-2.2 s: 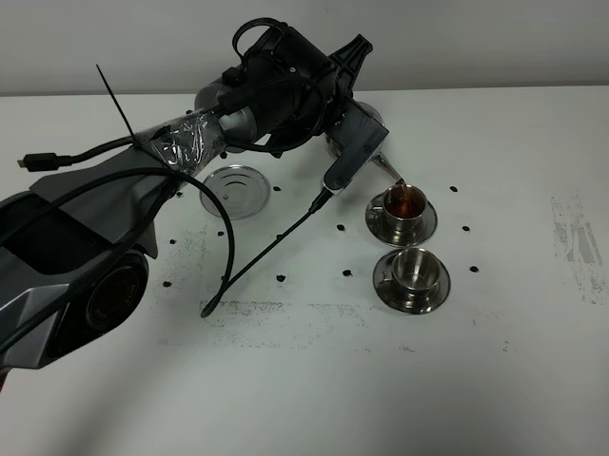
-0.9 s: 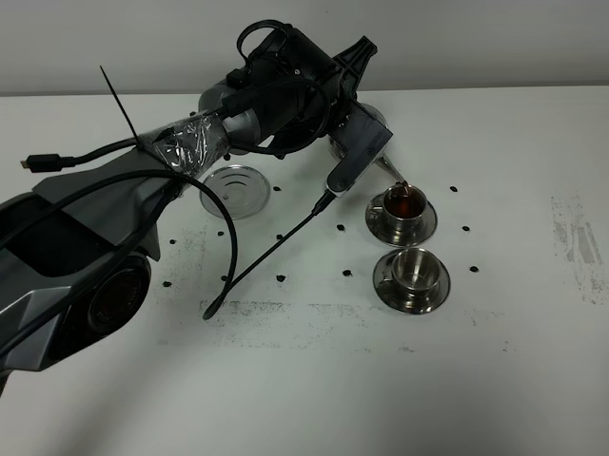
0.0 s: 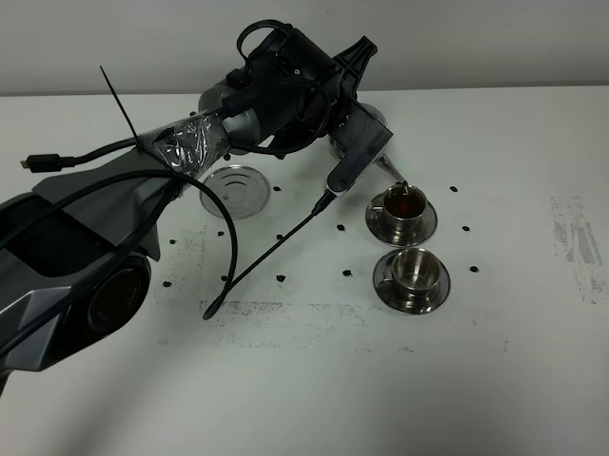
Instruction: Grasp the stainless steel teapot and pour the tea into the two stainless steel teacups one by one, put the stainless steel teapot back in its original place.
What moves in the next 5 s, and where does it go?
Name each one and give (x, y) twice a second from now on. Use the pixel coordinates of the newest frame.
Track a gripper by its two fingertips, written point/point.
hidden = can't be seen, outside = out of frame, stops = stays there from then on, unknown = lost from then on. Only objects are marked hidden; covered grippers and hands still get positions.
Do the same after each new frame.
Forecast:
stainless steel teapot: (360, 137) (360, 137) (362, 141) (354, 124) (332, 101) (325, 132) (322, 162) (318, 160) (310, 127) (303, 95) (281, 139)
black robot gripper: (324, 124)/(330, 115) (324, 124)/(330, 115) (324, 129)/(330, 119) (316, 129)/(315, 118) (300, 126)/(293, 118) (298, 163)/(288, 156) (297, 191)/(287, 184) (293, 189)/(283, 182) (284, 159)/(274, 153) (276, 130)/(265, 124) (251, 175)/(240, 168)

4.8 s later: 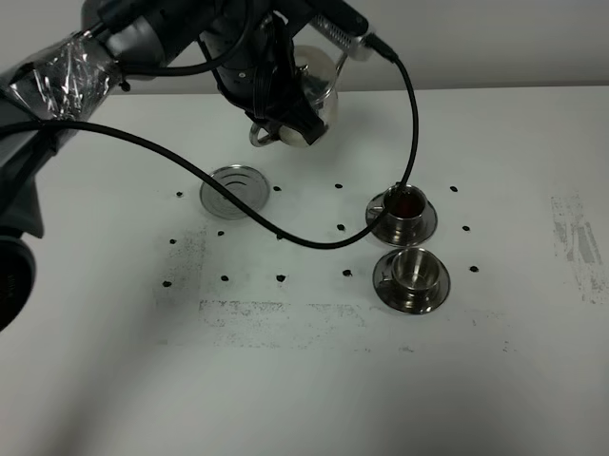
stainless steel teapot: (300, 96) (267, 185) (268, 225) (286, 215) (308, 217) (322, 213) (328, 212) (333, 213) (337, 214) (342, 212) (343, 209)
black robot gripper: (272, 132)/(262, 125) (232, 214)/(223, 205) (224, 236)/(220, 225) (244, 216)/(243, 204) (266, 208)/(268, 197) (280, 202)/(284, 191) (287, 199)/(291, 187) (293, 199)/(298, 188) (298, 198)/(303, 187) (303, 196)/(310, 186) (305, 193)/(312, 183)

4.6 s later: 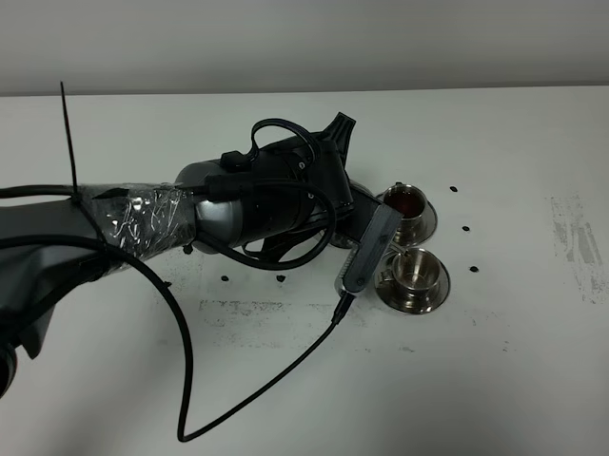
stainless steel teapot: (343, 212) (343, 208) (343, 204) (344, 201) (346, 199) (349, 196) (350, 195) stops
black robot gripper: (304, 196)/(311, 185) (305, 192)/(312, 182) (306, 188)/(313, 179) (308, 185)/(315, 176) (311, 183)/(318, 173) (314, 181)/(321, 171) (315, 180)/(322, 170) stops

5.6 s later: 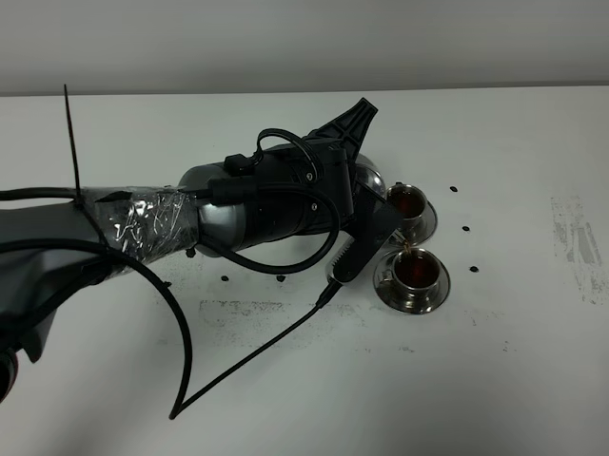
stainless steel teapot: (353, 191) (358, 190) (358, 190) (360, 194) (354, 186) (333, 207) (318, 244) (320, 261) (306, 247) (268, 208) (229, 168)
black robot gripper: (319, 175)/(327, 166) (323, 174)/(331, 165) (323, 174)/(331, 165) (323, 180)/(330, 170) (310, 188)/(312, 176) (291, 227)/(286, 216) (283, 272)/(275, 263) (287, 288)/(278, 279) (275, 275)/(266, 267) (239, 238)/(230, 231) (204, 200)/(193, 195)

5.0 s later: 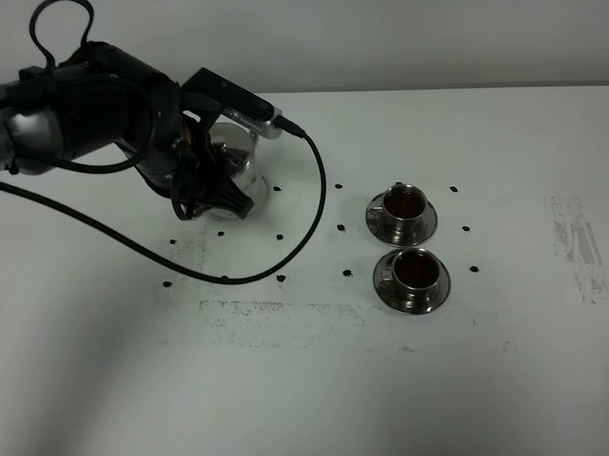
black robot gripper: (204, 200)/(193, 195) (209, 201)/(199, 196) (214, 201)/(204, 196) (216, 201)/(207, 197) (219, 202)/(204, 196) (224, 206)/(193, 195) (214, 207)/(177, 195) outside outside outside outside

